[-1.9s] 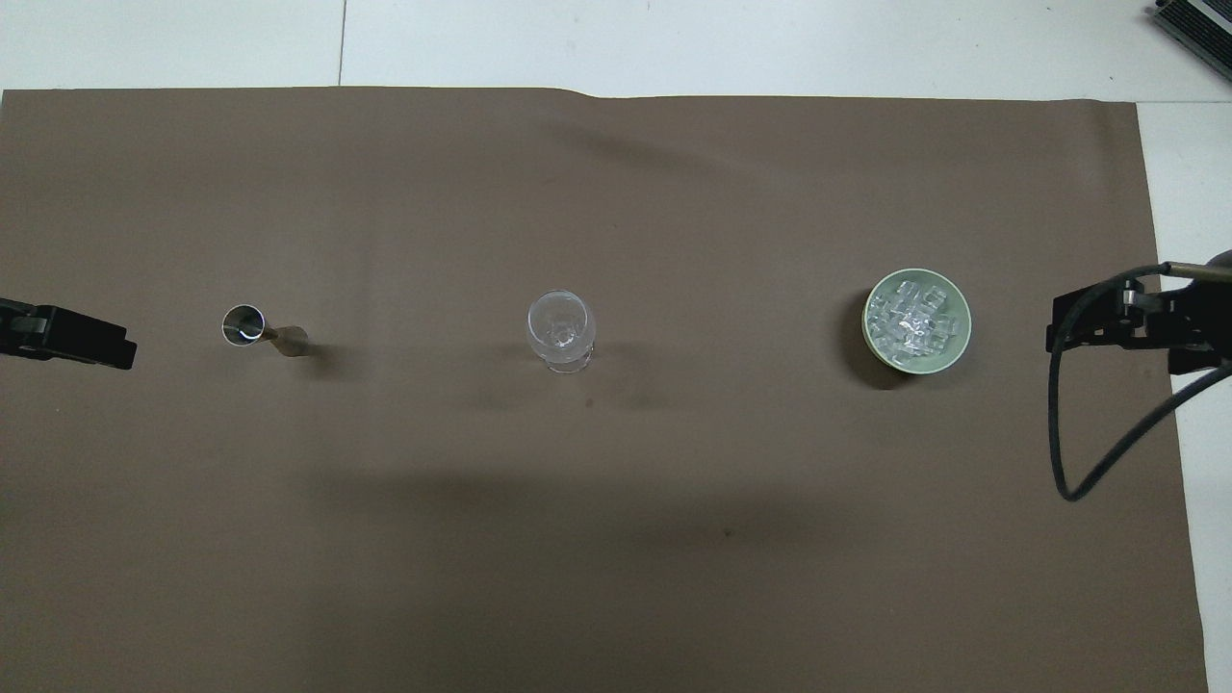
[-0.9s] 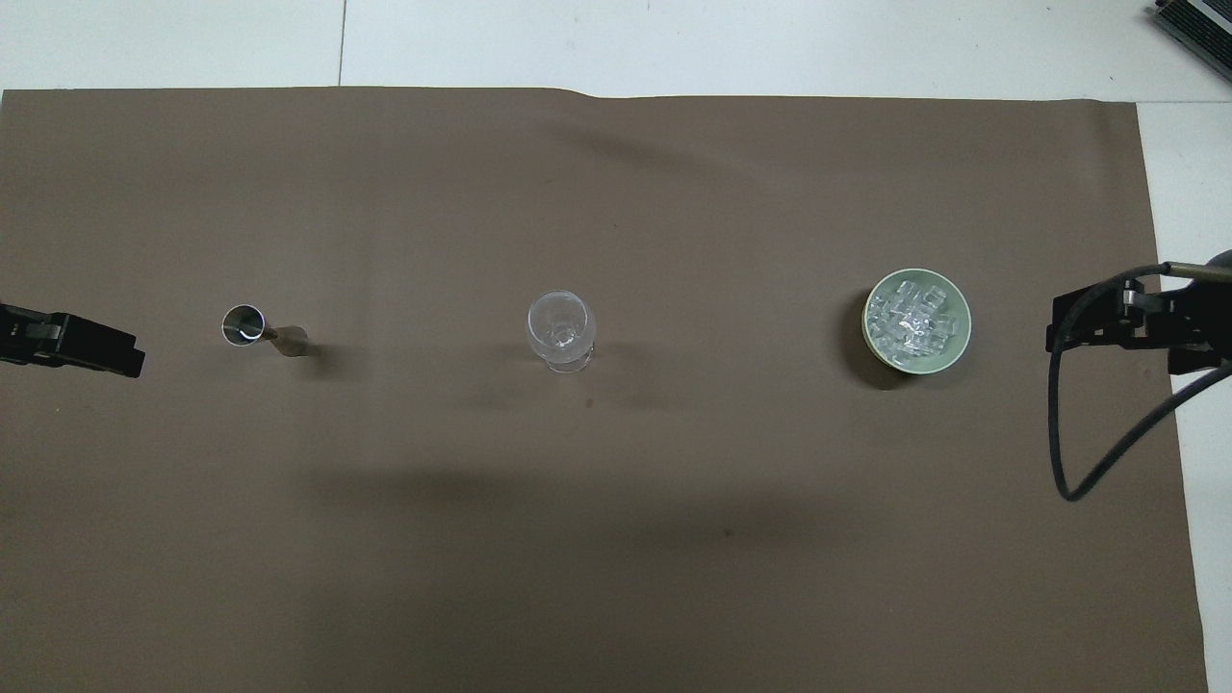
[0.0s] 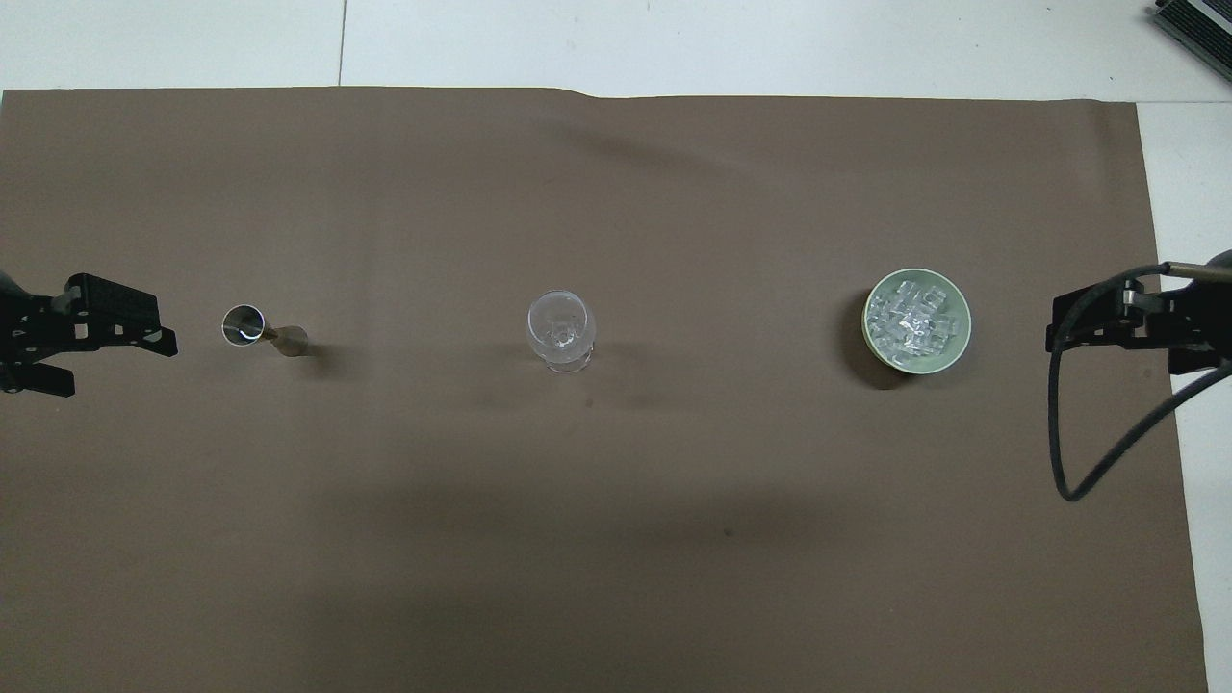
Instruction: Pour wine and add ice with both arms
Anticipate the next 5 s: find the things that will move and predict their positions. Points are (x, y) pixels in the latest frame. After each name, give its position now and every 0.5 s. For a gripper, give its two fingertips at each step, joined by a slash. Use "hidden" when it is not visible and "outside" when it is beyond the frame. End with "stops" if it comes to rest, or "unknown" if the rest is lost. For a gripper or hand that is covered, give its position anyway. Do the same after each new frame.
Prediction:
robot's left gripper: (169, 342)/(74, 384) (196, 329)/(119, 396) (165, 288)/(126, 373) (164, 269)/(149, 351) (190, 284)/(185, 358) (228, 289)/(225, 358) (253, 287)/(252, 354) (270, 291)/(268, 359) (266, 292)/(264, 359) (269, 295)/(268, 356) (276, 304)/(275, 347)

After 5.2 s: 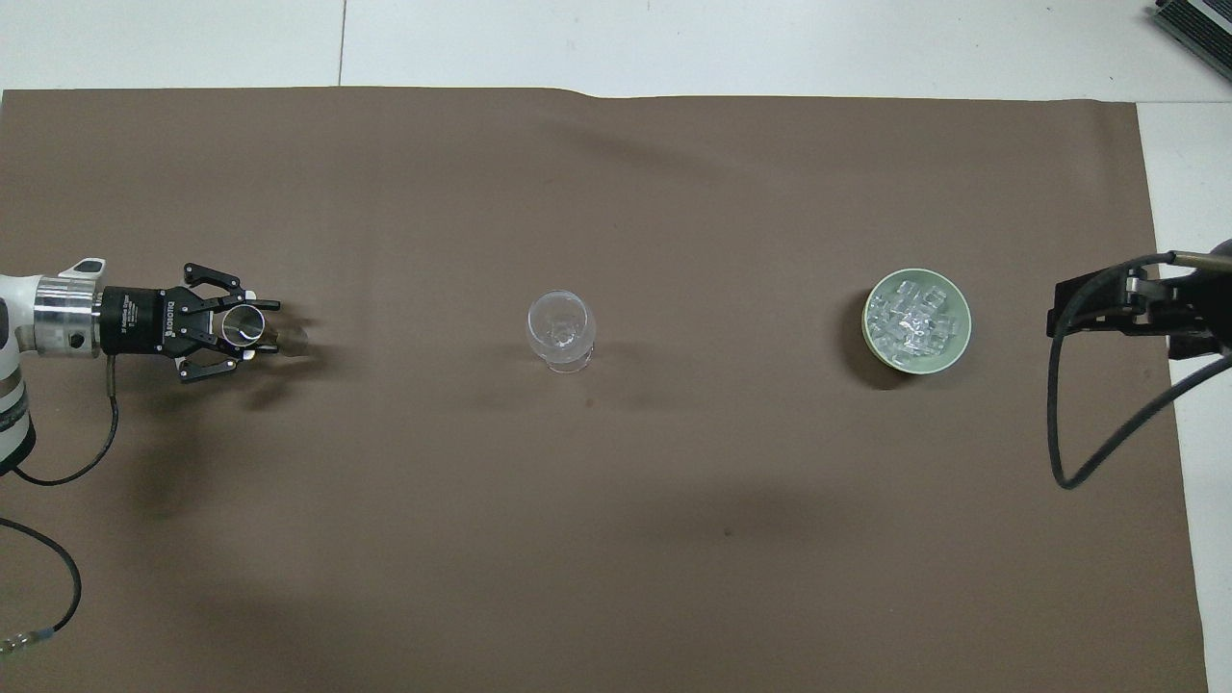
metal jigger: (262, 331) (266, 322) (264, 321) (261, 300) (303, 272) (372, 261) (453, 282) (490, 281) (512, 286) (526, 295) (527, 296)
robot's left gripper: (276, 305)/(275, 345) (278, 318)/(278, 333) (277, 317)/(277, 332) (275, 291)/(275, 308) (316, 267)/(316, 285) (384, 255)/(385, 274) (460, 284)/(459, 304) (490, 278)/(490, 297) (509, 280)/(508, 299) stops
robot's right gripper: (1171, 344)/(1056, 324) (1171, 344)/(1056, 324) (1171, 344)/(1056, 324) (1171, 344)/(1056, 324) (1171, 344)/(1056, 324) (1183, 344)/(1068, 323) (1185, 330)/(1070, 311) (1181, 327)/(1066, 314) (1170, 324)/(1058, 316) (1168, 324)/(1056, 318) (1159, 317)/(1049, 313)

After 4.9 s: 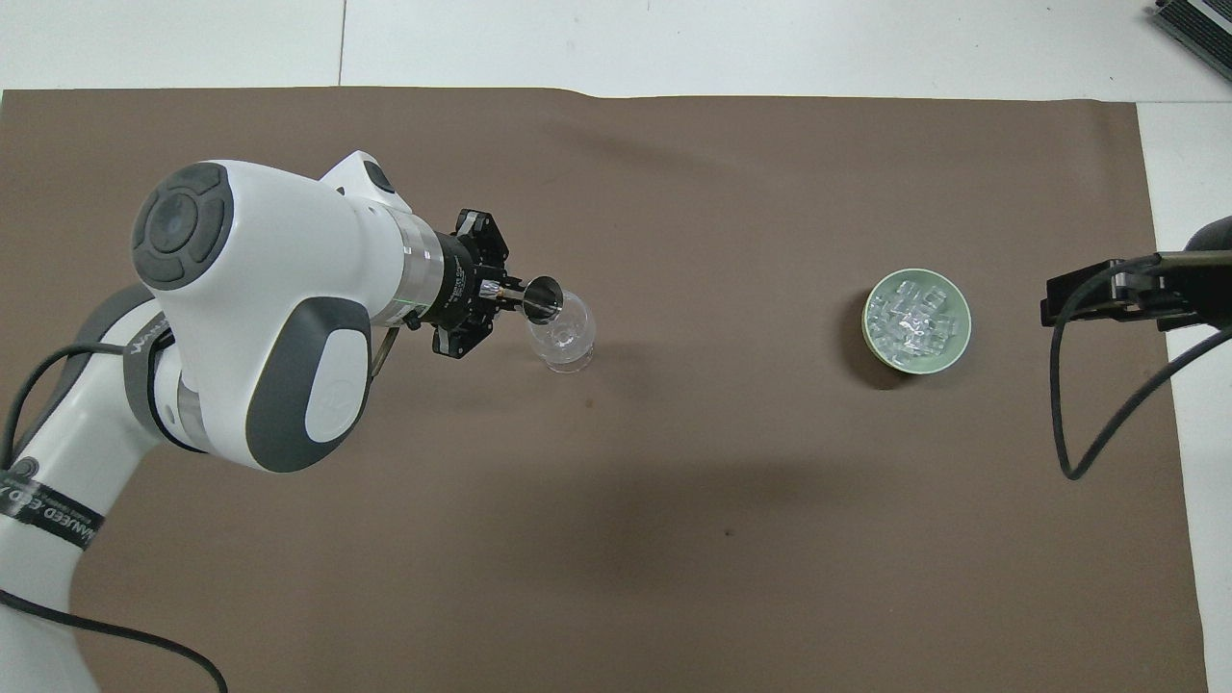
robot's left gripper: (512, 281)/(508, 299) (509, 274)/(504, 292) (509, 275)/(504, 293) (509, 276)/(503, 294) (509, 279)/(502, 296) (506, 277)/(498, 294) (505, 274)/(497, 291) (503, 267)/(495, 284) (497, 257)/(488, 274) stops
robot's right gripper: (1159, 317)/(1049, 313) (1155, 317)/(1046, 315) (1152, 317)/(1043, 316) (1144, 318)/(1036, 317) (1135, 314)/(1027, 315) stops

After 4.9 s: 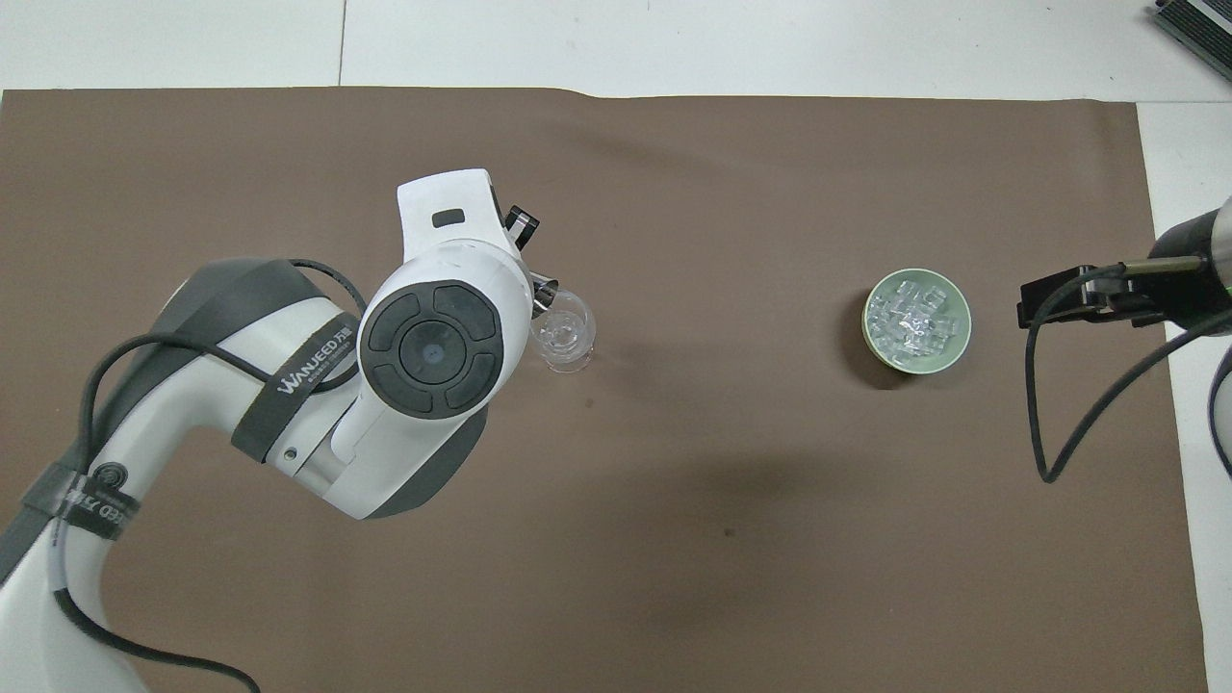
metal jigger: (531, 291) (529, 289) (527, 289) (528, 289) (530, 289) (535, 293) (535, 293) (537, 294) (524, 308) (438, 299) (349, 295)
robot's left gripper: (500, 253)/(490, 269) (498, 251)/(488, 267) (497, 249)/(487, 265) (496, 248)/(485, 264) (498, 250)/(487, 265) (503, 253)/(492, 269) (503, 254)/(492, 270) (508, 258)/(498, 274) (501, 281)/(493, 299) (434, 284)/(428, 302) (349, 286)/(345, 303)
robot's right gripper: (1133, 313)/(1026, 315) (1131, 306)/(1024, 307) (1131, 302)/(1024, 304) (1144, 302)/(1037, 302) (1146, 303)/(1039, 302) (1146, 303)/(1039, 302) (1147, 303)/(1040, 302) (1148, 303)/(1041, 302) (1157, 305)/(1050, 303) (1156, 306)/(1050, 304) (1102, 296)/(1006, 294)

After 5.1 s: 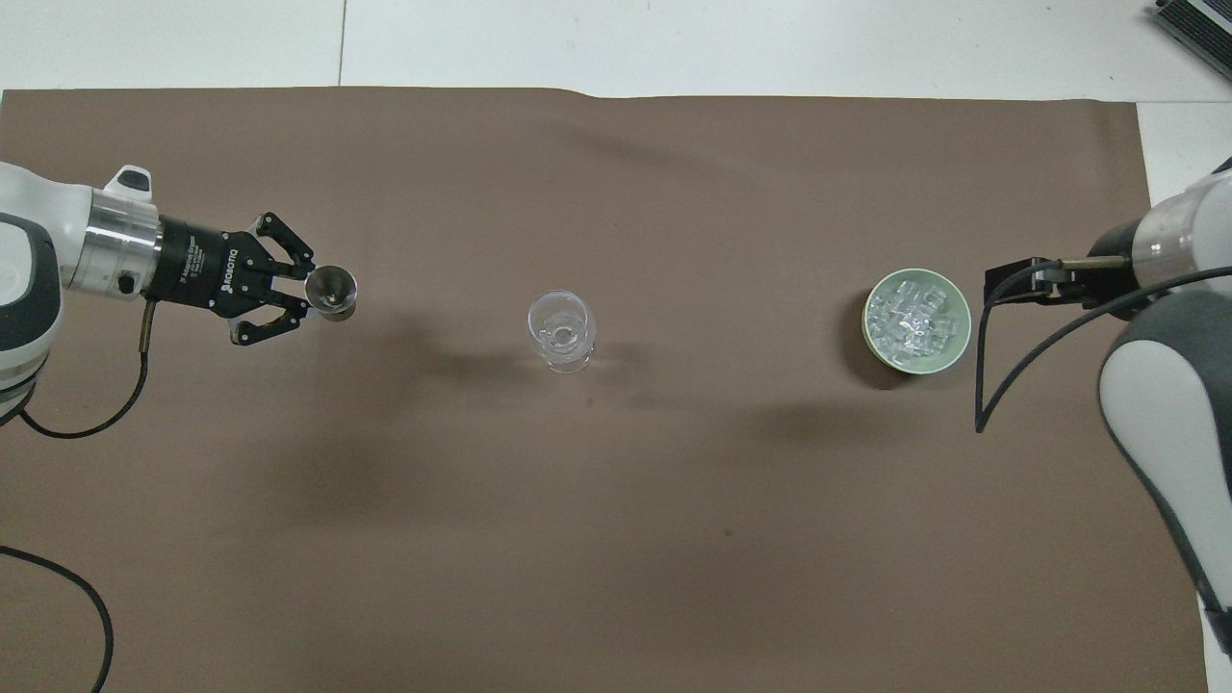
metal jigger: (333, 295) (270, 312) (266, 325) (270, 338) stops
clear ice cube: (903, 321) (903, 321) (903, 321) (903, 321) (903, 321) (903, 321) (904, 321) (920, 317) (967, 316) (1027, 316) (1066, 320)
robot's left gripper: (341, 288)/(338, 306) (284, 308)/(284, 325) (285, 322)/(285, 338) (284, 331)/(284, 347) (279, 328)/(280, 343) (284, 331)/(285, 352) (270, 311)/(273, 380) (225, 314)/(220, 384) (160, 298)/(142, 372) (97, 274)/(57, 339) (138, 277)/(57, 319)
robot's right gripper: (1083, 296)/(991, 294) (1015, 284)/(935, 283) (990, 293)/(915, 292) (970, 313)/(899, 314) (953, 313)/(885, 315) (940, 314)/(892, 316) (926, 313)/(902, 314) (937, 305)/(912, 306) (980, 302)/(952, 303) (1044, 305)/(1011, 304) (1083, 306)/(1048, 305)

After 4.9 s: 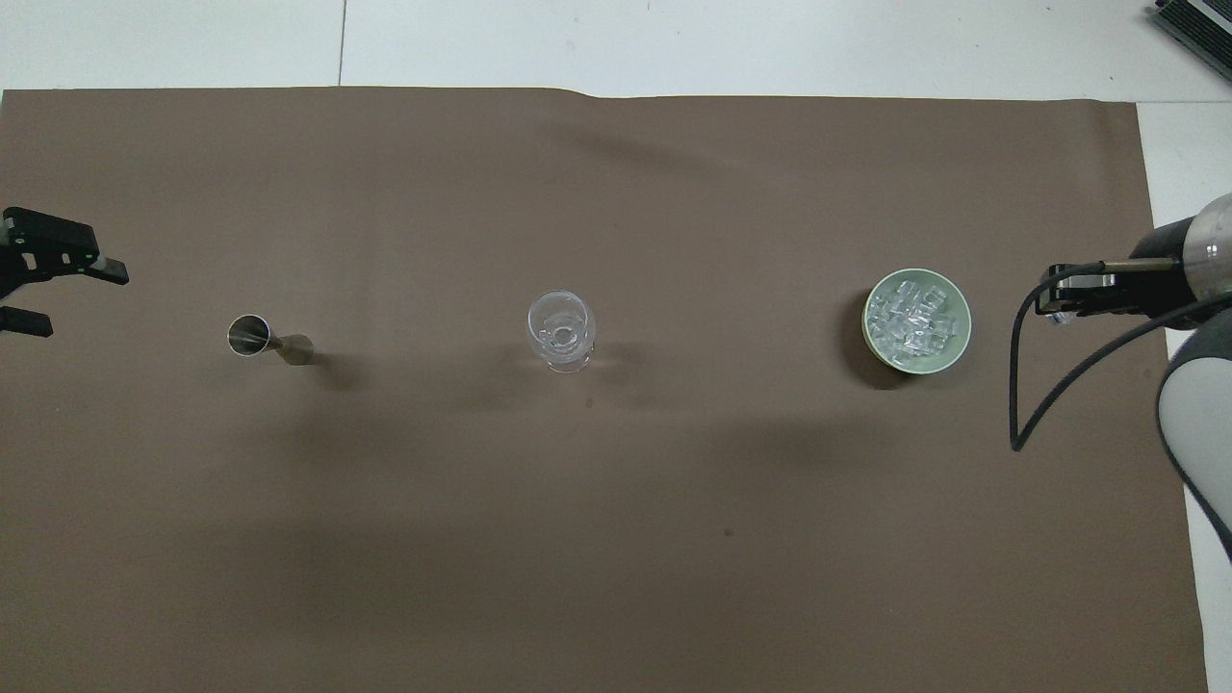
clear ice cube: (1063, 318) (1078, 325) (1042, 318) (979, 325) (882, 338) (779, 348) (686, 346) (612, 342) (574, 337) hidden hidden
robot's left gripper: (119, 275)/(47, 323) (197, 289)/(99, 315) (207, 314)/(103, 312) (184, 348)/(74, 343) (174, 357)/(65, 344) (158, 356)/(48, 344) (156, 356)/(46, 344) (151, 355)/(41, 344) stops
robot's right gripper: (1077, 303)/(1042, 302) (1094, 311)/(1058, 310) (1058, 305)/(1021, 303) (993, 311)/(957, 311) (905, 327)/(870, 324) (809, 342)/(776, 329) (701, 352)/(669, 338) (634, 333)/(604, 321) (587, 320)/(558, 309) (567, 307)/(538, 297) (572, 302)/(544, 292)

